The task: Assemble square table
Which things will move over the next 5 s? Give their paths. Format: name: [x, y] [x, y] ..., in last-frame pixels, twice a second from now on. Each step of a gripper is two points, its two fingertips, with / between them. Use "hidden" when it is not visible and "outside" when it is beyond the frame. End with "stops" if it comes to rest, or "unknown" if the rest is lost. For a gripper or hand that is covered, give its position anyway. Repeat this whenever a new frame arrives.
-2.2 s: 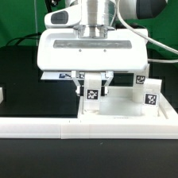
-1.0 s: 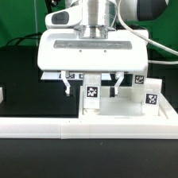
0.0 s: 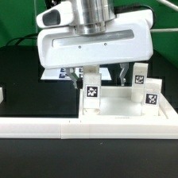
gripper: [82, 89]/[116, 86] [81, 89]/[115, 88] [75, 90]/[108, 90] [85, 89]/[99, 91] [90, 90]/[98, 96] [98, 91]/[99, 98] [91, 86]/[112, 98] [80, 91]/[114, 95] [76, 94]/[101, 95] [81, 95]/[97, 95] [83, 95]/[97, 97]

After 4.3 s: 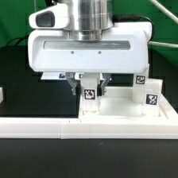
white table leg with tags: [90, 94] [92, 95] [94, 95] [94, 95] [95, 96] [96, 96] [96, 96] [97, 96] [95, 96] stops
gripper: [81, 95]/[96, 95] [84, 95]/[99, 97] [83, 95]/[97, 97] [84, 94]/[91, 99] [87, 93]/[85, 98] [94, 90]/[108, 98] [86, 92]/[113, 97] [88, 93]/[111, 97] [92, 94]/[98, 98] [96, 94]/[91, 100] [89, 91]/[97, 99]

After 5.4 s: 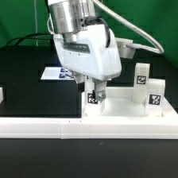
white square tabletop: [124, 108] [124, 108] [124, 108] [124, 106] [123, 104] stops
gripper: [83, 92]/[100, 98] [88, 96]/[120, 98] [92, 96]/[104, 99] [95, 94]/[100, 99] [102, 94]/[98, 101] [98, 90]/[107, 102] [90, 91]/[109, 99] [89, 93]/[108, 98] [94, 94]/[103, 98] [95, 95]/[95, 101] [98, 95]/[90, 101]

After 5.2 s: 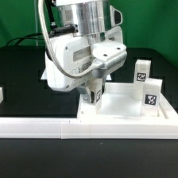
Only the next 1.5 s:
gripper: [98, 95]/[90, 101] [99, 94]/[86, 102] [109, 75]/[99, 86] [115, 65]/[105, 74]

